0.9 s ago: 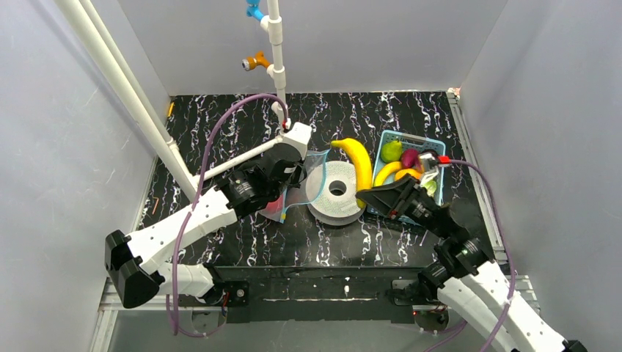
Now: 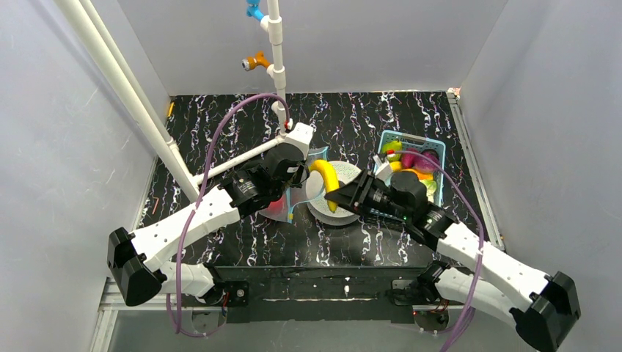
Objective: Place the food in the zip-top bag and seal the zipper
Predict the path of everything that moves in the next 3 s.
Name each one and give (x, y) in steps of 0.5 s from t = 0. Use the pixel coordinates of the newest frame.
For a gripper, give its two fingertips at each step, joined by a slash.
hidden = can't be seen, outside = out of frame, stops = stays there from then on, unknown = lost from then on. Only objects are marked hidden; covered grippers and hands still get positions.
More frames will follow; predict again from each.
large yellow banana: (328, 180) (315, 167) (309, 170) (299, 185) stops
robot's right gripper: (327, 195)/(331, 199) (311, 176)/(315, 181) (303, 171)/(311, 181) (298, 175)/(313, 184) (331, 160)/(352, 162) (389, 155)/(409, 164) (393, 137)/(409, 141)

